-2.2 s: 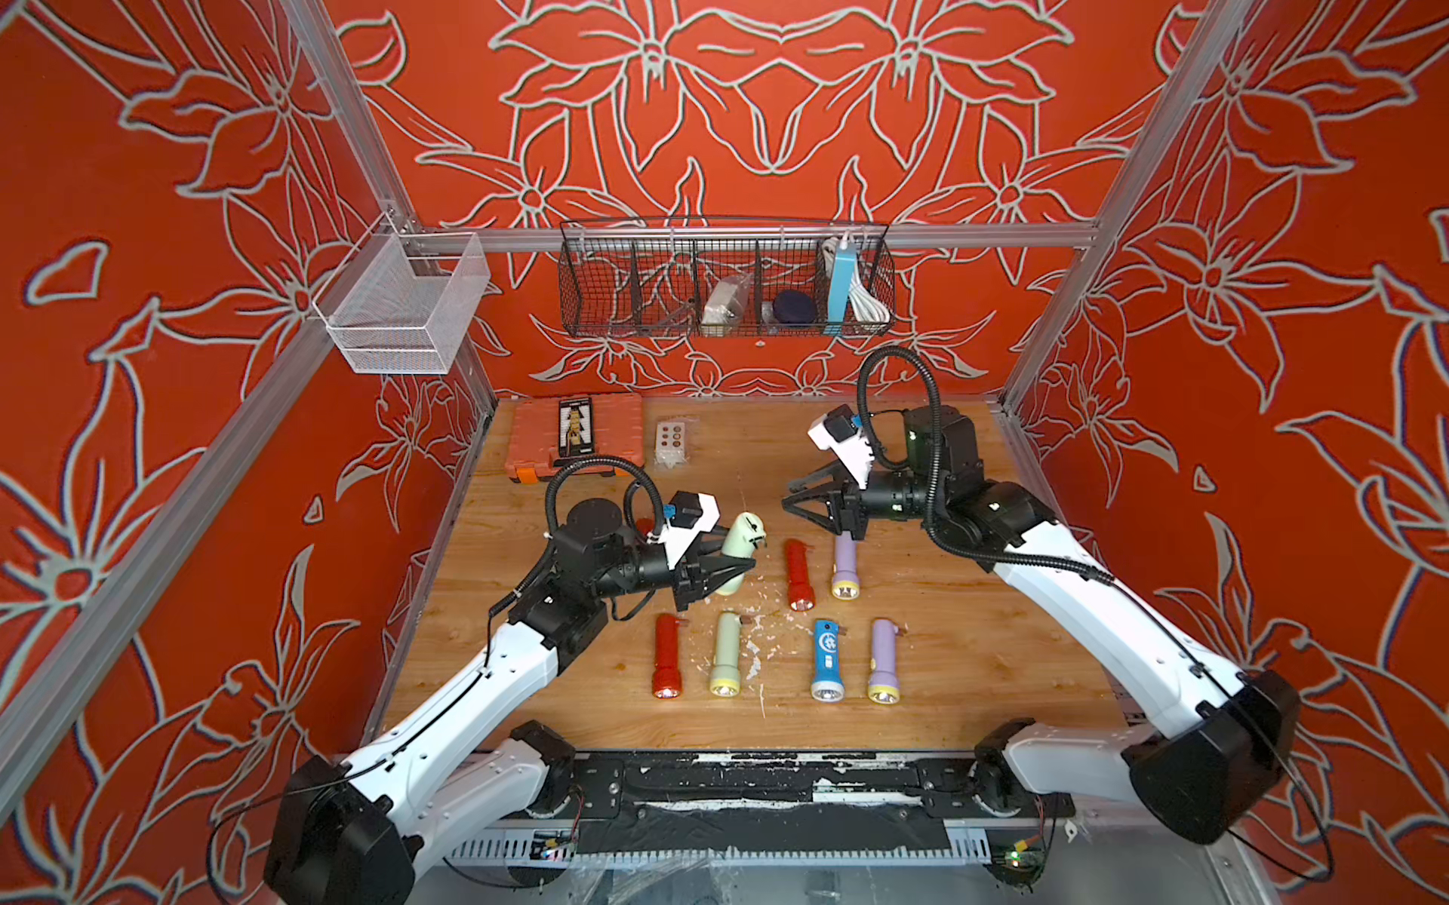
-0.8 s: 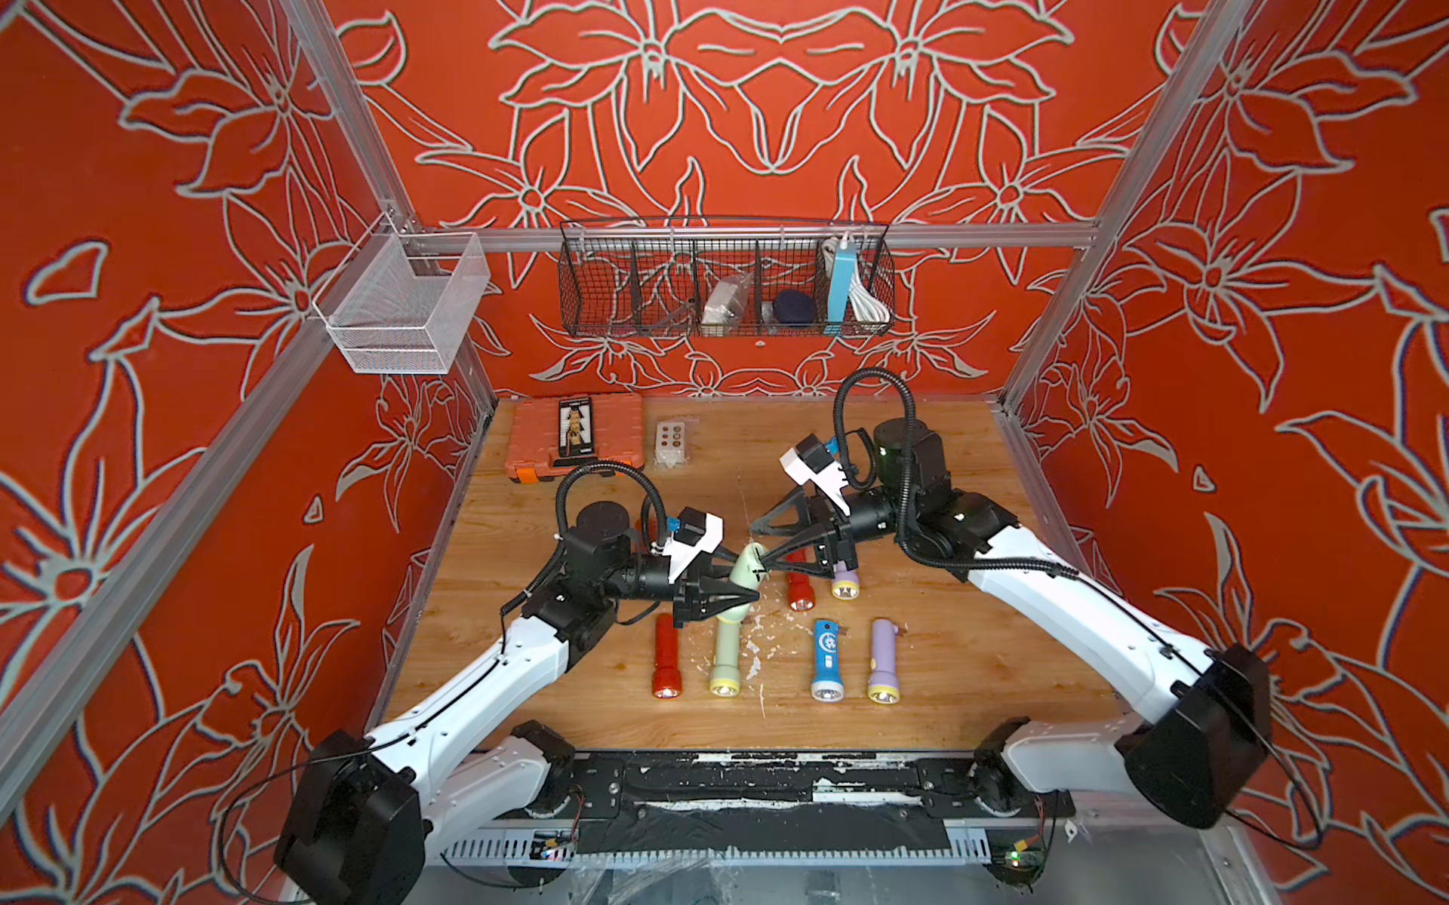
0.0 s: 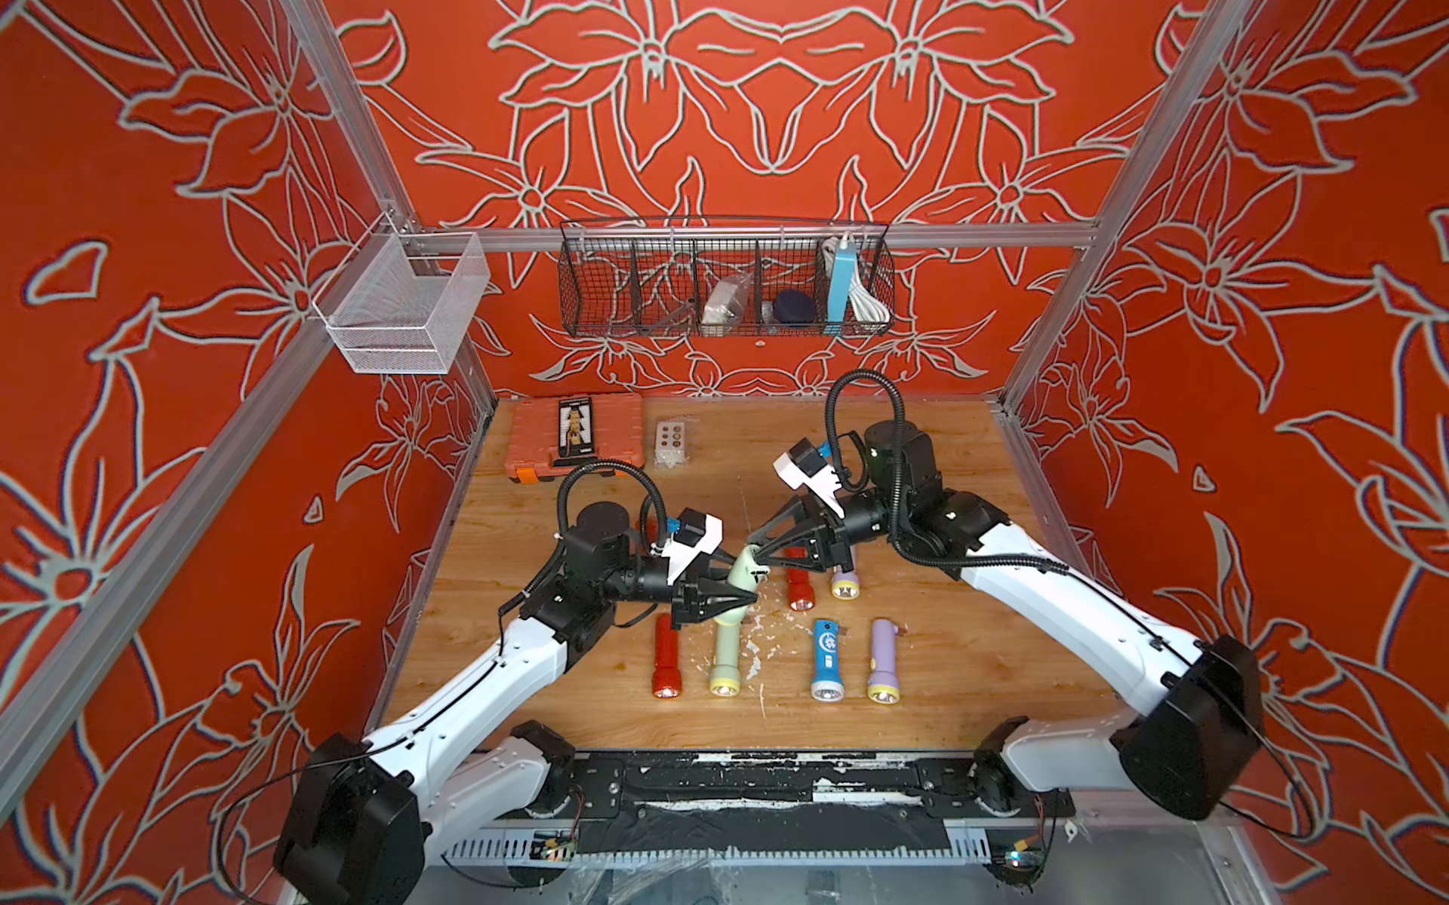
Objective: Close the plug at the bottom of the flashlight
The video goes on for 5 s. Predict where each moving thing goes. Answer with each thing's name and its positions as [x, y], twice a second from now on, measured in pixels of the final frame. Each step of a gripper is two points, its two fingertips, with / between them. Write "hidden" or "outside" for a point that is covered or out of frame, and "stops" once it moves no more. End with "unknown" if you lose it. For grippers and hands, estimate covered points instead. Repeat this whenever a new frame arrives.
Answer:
pale green flashlight: [738, 584] [738, 591] [732, 595] [729, 578] [721, 554] [712, 530] [704, 514] [704, 544] stops
robot's left gripper: [754, 575]/[755, 597] [751, 581]/[752, 603] [743, 583]/[745, 605] [739, 567]/[742, 589] [738, 560]/[743, 582] [727, 518]/[741, 526] [698, 508]/[716, 506] [697, 543]/[715, 541] [696, 551]/[714, 549] [685, 551]/[726, 546] [717, 540]/[759, 539]
robot's right gripper: [756, 562]/[751, 546] [753, 564]/[749, 552] [740, 564]/[739, 562] [734, 529]/[734, 518] [764, 502]/[783, 462] [809, 507]/[859, 484] [830, 510]/[885, 492] [838, 510]/[893, 493] [837, 510]/[893, 493] [836, 511]/[891, 494] [849, 509]/[906, 499]

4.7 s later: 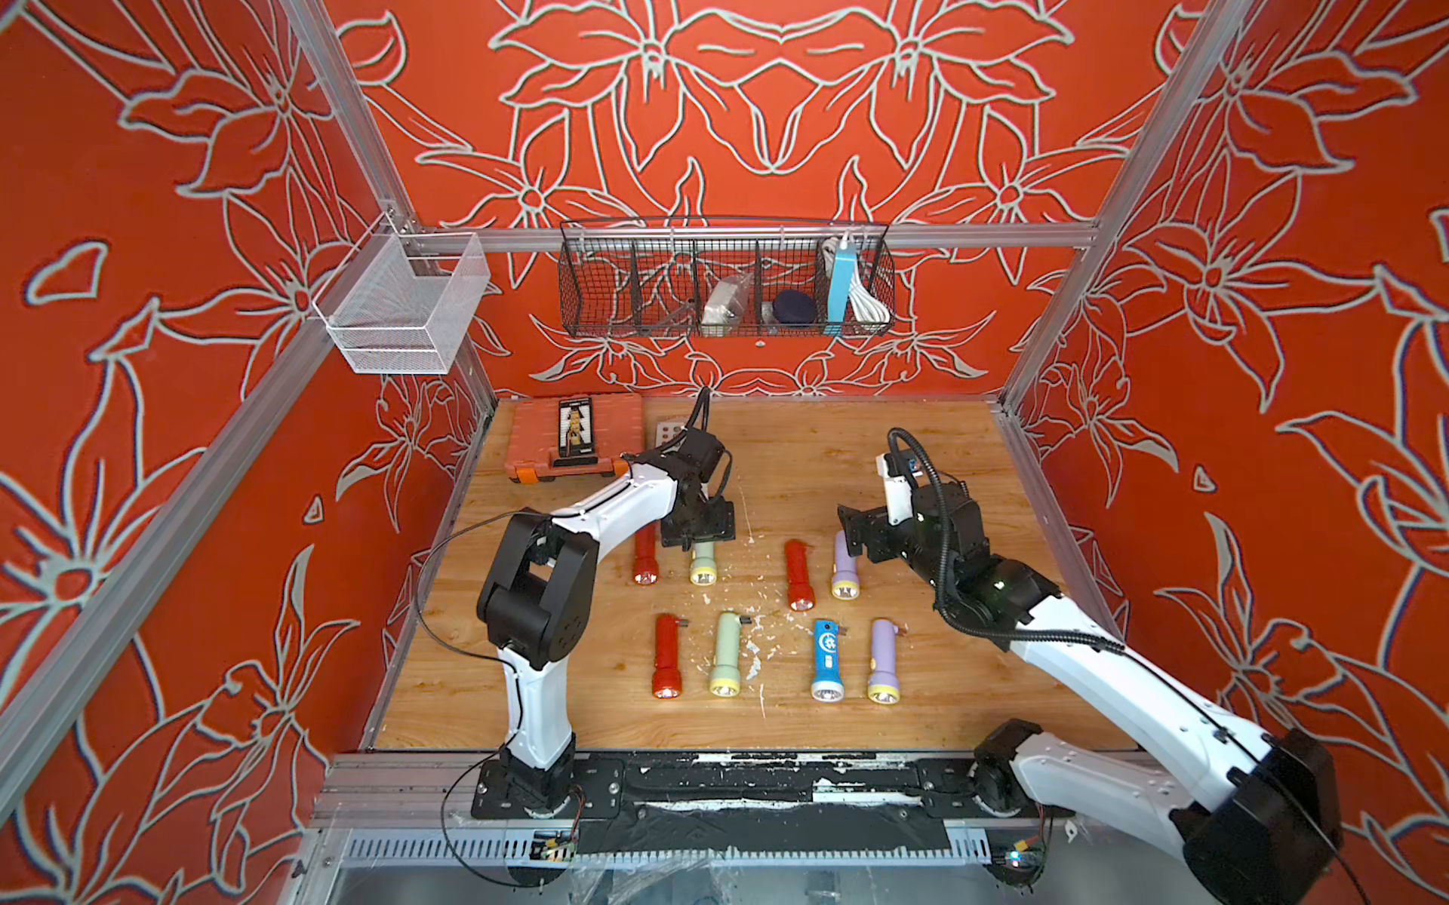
red flashlight: [797, 572] [797, 572] [797, 572] [794, 572] [791, 571] [775, 547] [750, 509] [731, 512] [728, 539] [743, 557] [745, 563]
robot's left gripper: [689, 541]/[731, 536] [748, 538]/[790, 538] [773, 565]/[812, 569] [779, 574]/[812, 581] [782, 571]/[800, 576] [766, 540]/[784, 543] [756, 489]/[773, 494] [726, 508]/[741, 518] [734, 523]/[745, 541] [750, 542]/[757, 563] [757, 550]/[762, 570]
robot's right gripper: [841, 508]/[898, 495] [852, 513]/[908, 501] [858, 512]/[914, 500] [860, 516]/[915, 504] [860, 515]/[915, 503] [867, 507]/[926, 499] [845, 479]/[901, 469] [810, 461]/[849, 441] [788, 503]/[801, 468] [781, 522]/[777, 488] [769, 535]/[762, 503]

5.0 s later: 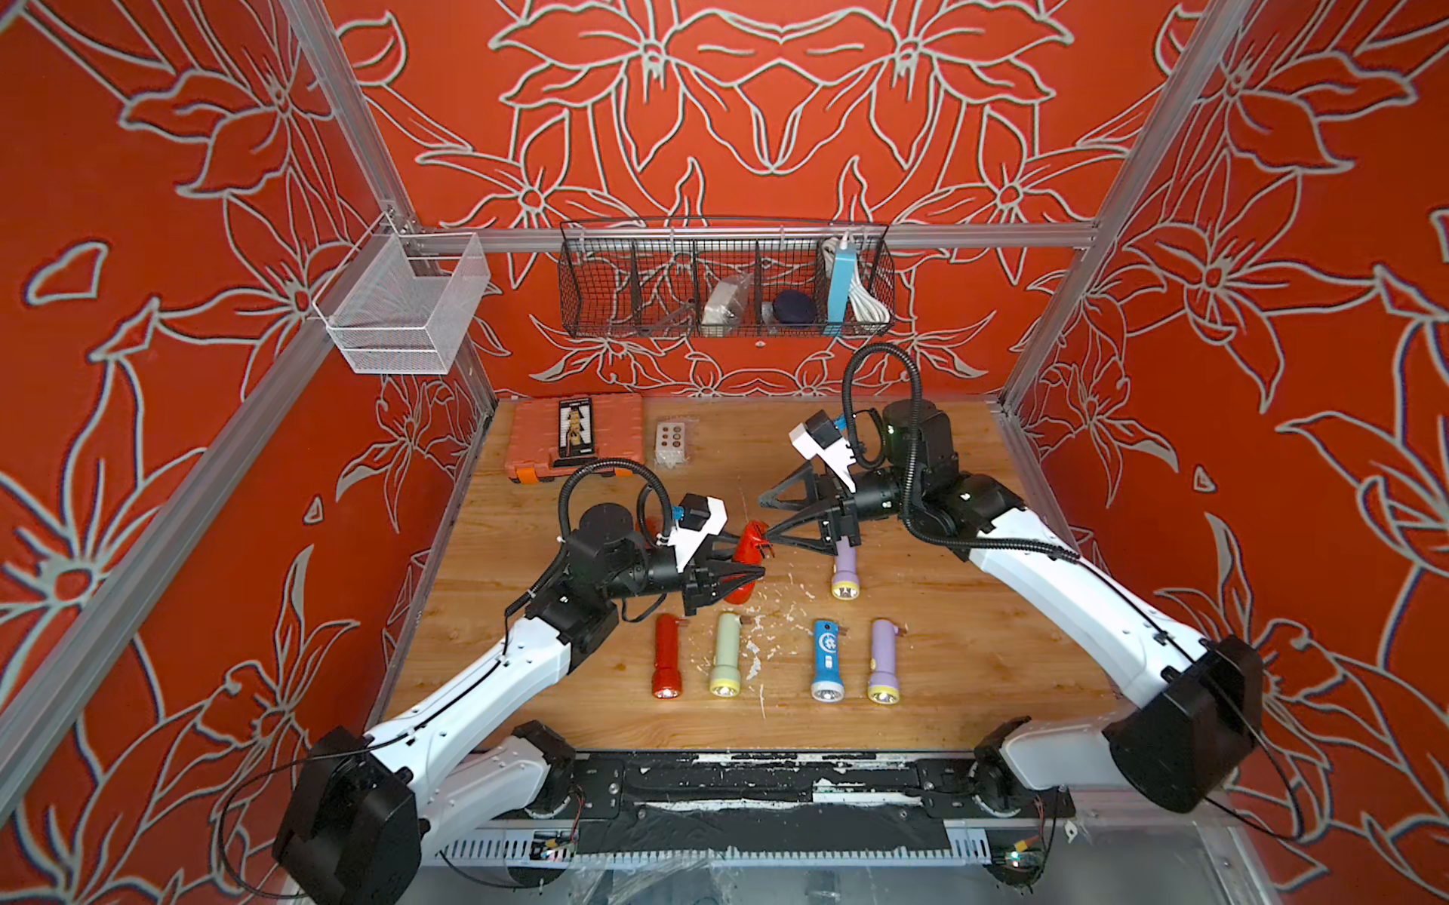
red flashlight: [745, 563] [743, 566] [739, 570] [735, 580] [733, 577] [739, 554] [747, 536] [758, 532] [766, 533] [761, 549] [761, 552]
robot's left gripper: [757, 550]/[762, 570] [756, 553]/[761, 573] [753, 558]/[758, 578] [745, 563]/[751, 583] [741, 565]/[747, 584] [750, 541]/[755, 563] [751, 512]/[761, 527] [753, 489]/[769, 491] [763, 533]/[780, 533] [753, 547]/[771, 547] [750, 551]/[771, 551]
robot's right gripper: [769, 535]/[762, 503] [763, 539]/[756, 515] [754, 546]/[749, 532] [745, 543]/[743, 536] [738, 537]/[737, 535] [742, 470]/[742, 467] [800, 484]/[816, 470] [841, 512]/[877, 500] [863, 509]/[919, 500] stops

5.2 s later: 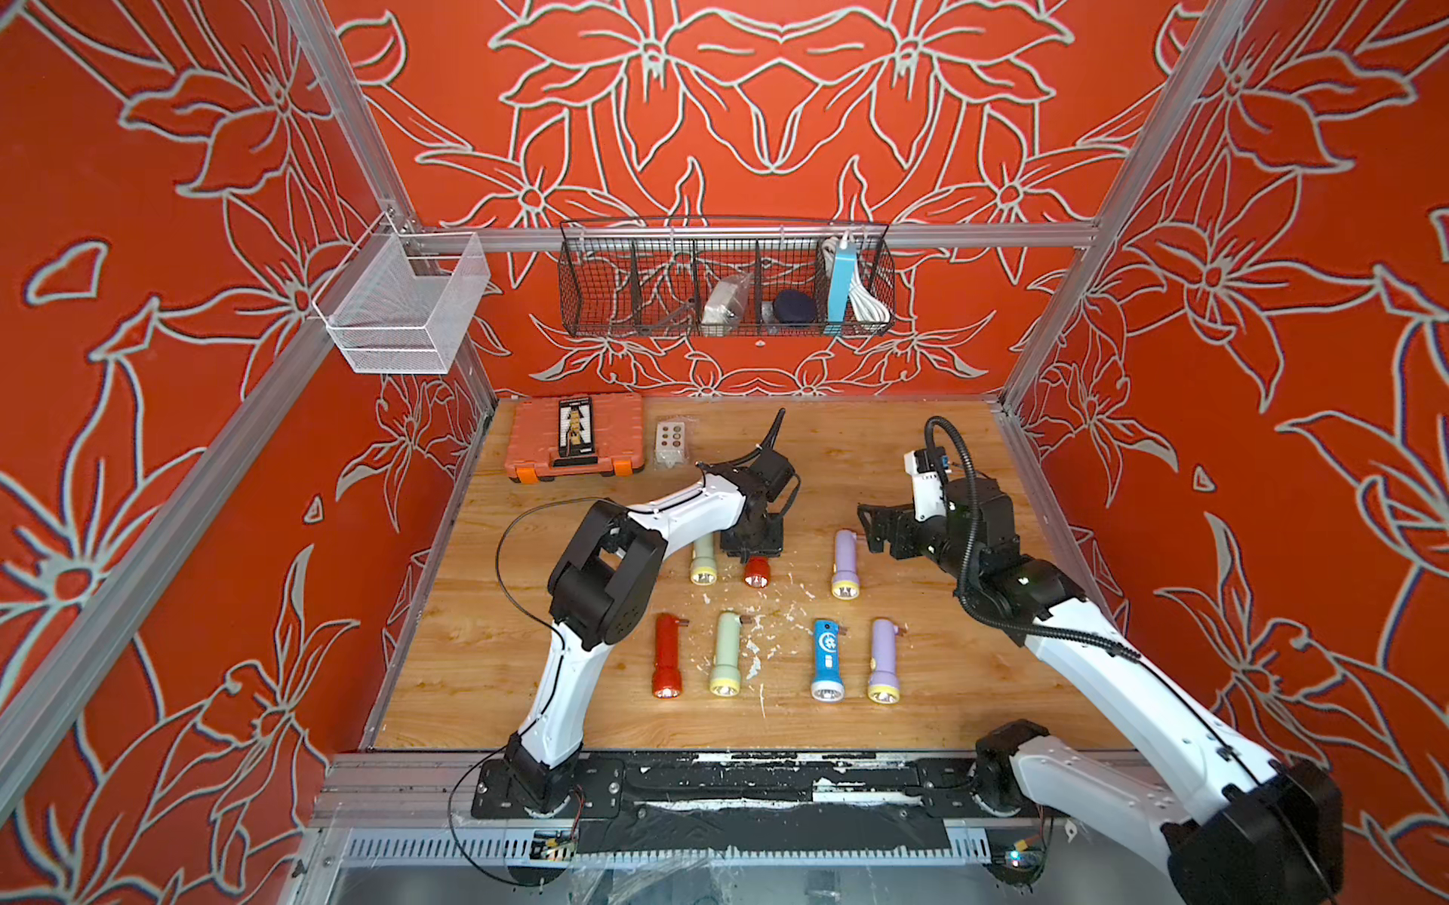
purple flashlight: [844, 563] [844, 563] [844, 563] [844, 563] [844, 562] [843, 560] [829, 533] [794, 510] [744, 519] [735, 530] [732, 537]
robot's left gripper: [748, 551]/[772, 551] [772, 529]/[798, 530] [812, 519]/[846, 521] [824, 546]/[866, 554] [830, 561]/[860, 568] [836, 564]/[854, 568] [828, 547]/[846, 550] [791, 518]/[808, 521] [741, 516]/[756, 527] [729, 523]/[740, 540] [736, 528]/[745, 548]
robot's right gripper: [861, 508]/[915, 500] [863, 506]/[918, 501] [892, 511]/[951, 513] [901, 515]/[961, 518] [905, 513]/[965, 517] [909, 515]/[970, 520] [917, 507]/[980, 514] [892, 479]/[950, 480] [826, 456]/[864, 440] [793, 483]/[797, 452] [760, 509]/[754, 478]

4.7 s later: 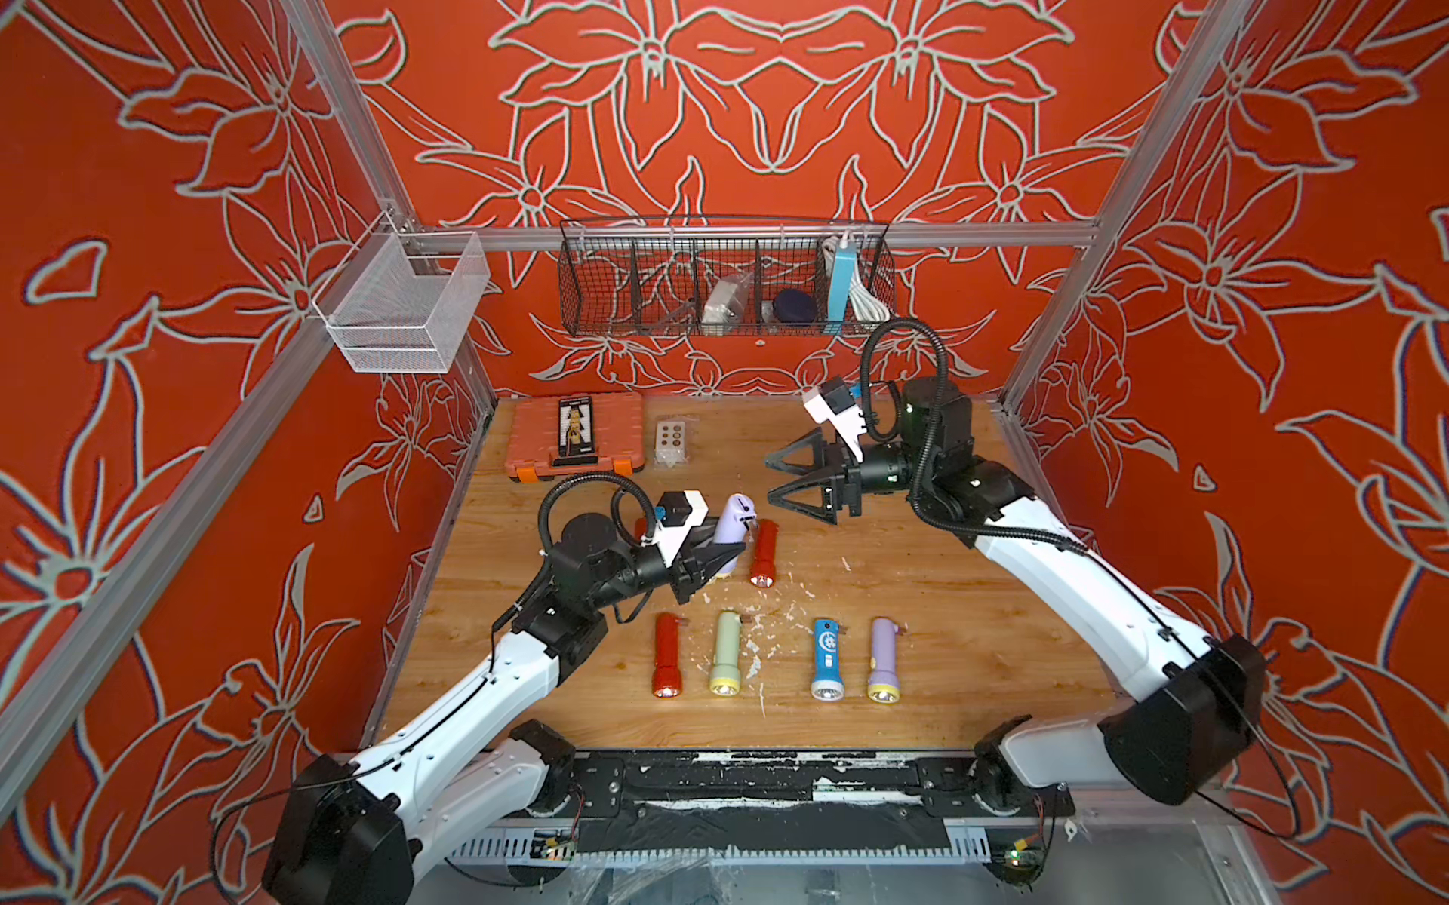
purple flashlight: [731, 534] [733, 539] [733, 543] [731, 546] [726, 555] [723, 566] [722, 558] [722, 541] [736, 527] [777, 505] [801, 523]
robot's left gripper: [732, 527]/[742, 546] [737, 531]/[746, 551] [739, 535]/[747, 555] [738, 536]/[746, 555] [730, 543]/[738, 563] [727, 555]/[735, 573] [726, 555]/[734, 573] [726, 533]/[734, 553] [739, 521]/[749, 537] [774, 503]/[789, 509] [801, 528]/[819, 529]
robot's right gripper: [771, 497]/[768, 464] [759, 516]/[752, 486] [751, 517]/[744, 491] [746, 519]/[740, 500] [736, 526]/[732, 514] [731, 530]/[730, 528] [725, 523]/[725, 521] [744, 483]/[745, 476] [803, 481]/[819, 464] [848, 521]/[882, 509] [886, 502]/[935, 498]

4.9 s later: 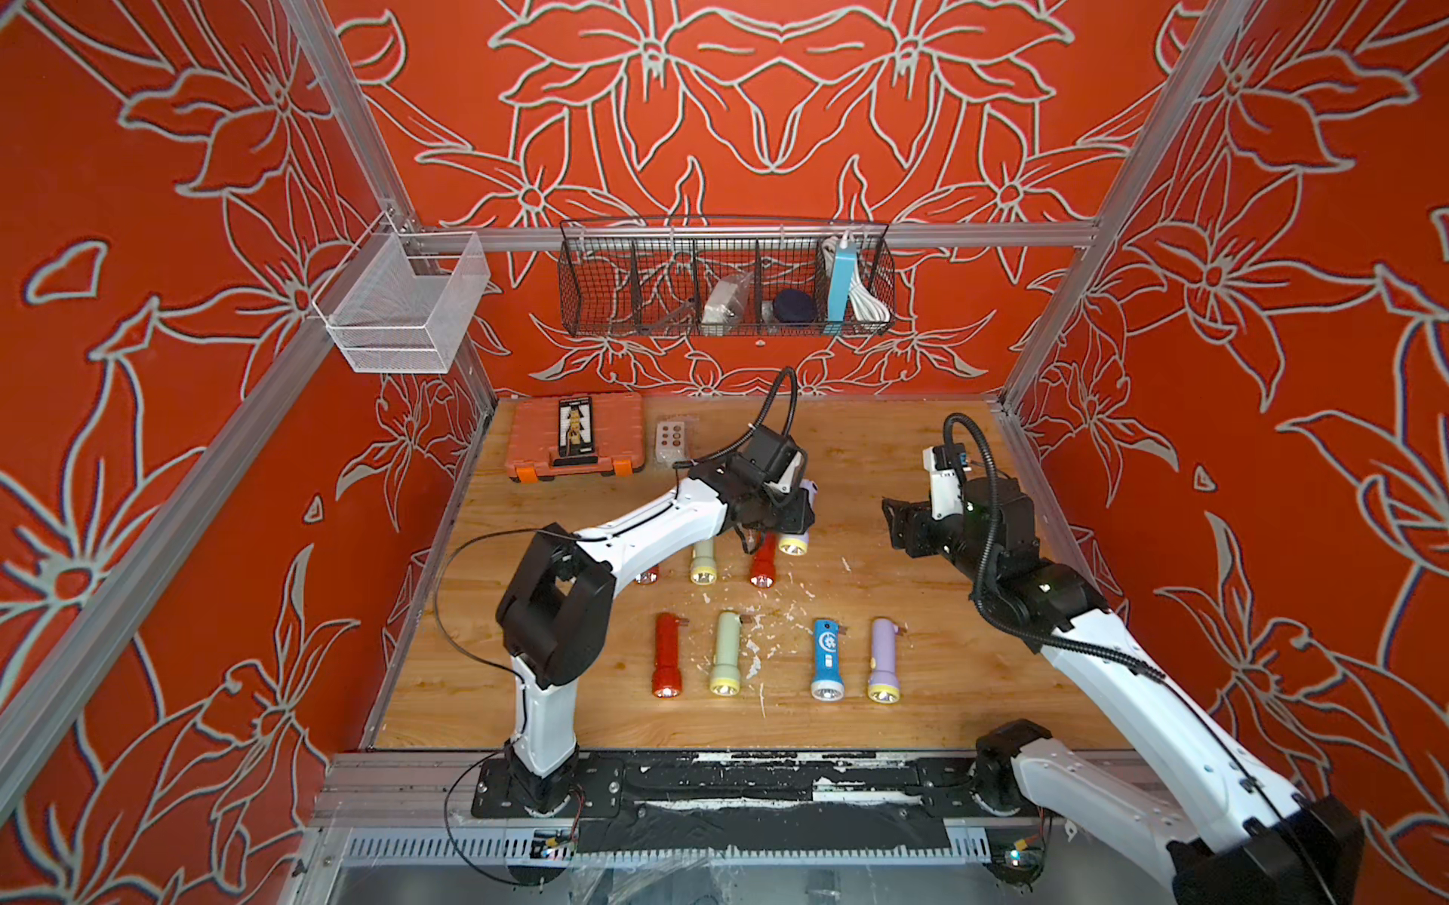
purple flashlight: [797, 518] [815, 543] stops
robot's left gripper: [795, 519]/[812, 520] [810, 541]/[828, 543] [809, 551]/[827, 553] [807, 550]/[829, 553] [809, 545]/[840, 548] [787, 524]/[822, 529] [670, 572]/[708, 573] [628, 626]/[666, 622] [647, 641]/[680, 636] [647, 655]/[676, 651] [657, 650]/[676, 648]
robot's right gripper: [885, 503]/[931, 497] [880, 504]/[933, 500] [881, 503]/[935, 498] [882, 505]/[936, 499] [888, 505]/[942, 499] [878, 504]/[928, 500] [847, 511]/[894, 512] [811, 529]/[856, 527] stops

